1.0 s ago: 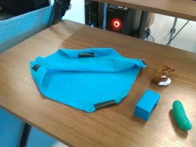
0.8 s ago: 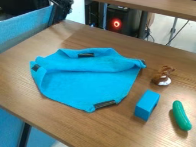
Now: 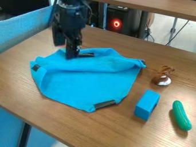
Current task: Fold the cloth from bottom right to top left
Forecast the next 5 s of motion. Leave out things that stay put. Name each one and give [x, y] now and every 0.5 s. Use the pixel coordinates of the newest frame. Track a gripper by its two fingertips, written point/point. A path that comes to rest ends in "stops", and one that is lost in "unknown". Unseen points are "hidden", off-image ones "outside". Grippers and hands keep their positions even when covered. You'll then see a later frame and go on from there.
blue cloth: [85, 77] [85, 77] [85, 77] [85, 77] [85, 77] [85, 80] [85, 83] [88, 78] [90, 73] [88, 68] [86, 64]
black robot gripper: [59, 45]/[71, 58] [74, 79]/[83, 97] [87, 94]/[95, 114] [93, 97]/[101, 116] [99, 104]/[103, 114] [98, 109]/[100, 110] [93, 107]/[95, 108] [94, 81]/[96, 82] [91, 61]/[93, 62] [84, 51]/[86, 52] [77, 41]/[79, 42]

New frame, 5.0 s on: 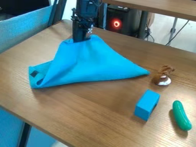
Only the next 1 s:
blue cloth: [86, 64] [83, 58] [81, 55]
black robot gripper: [77, 41]/[79, 42] [75, 34]/[78, 35] [77, 30]/[82, 32]

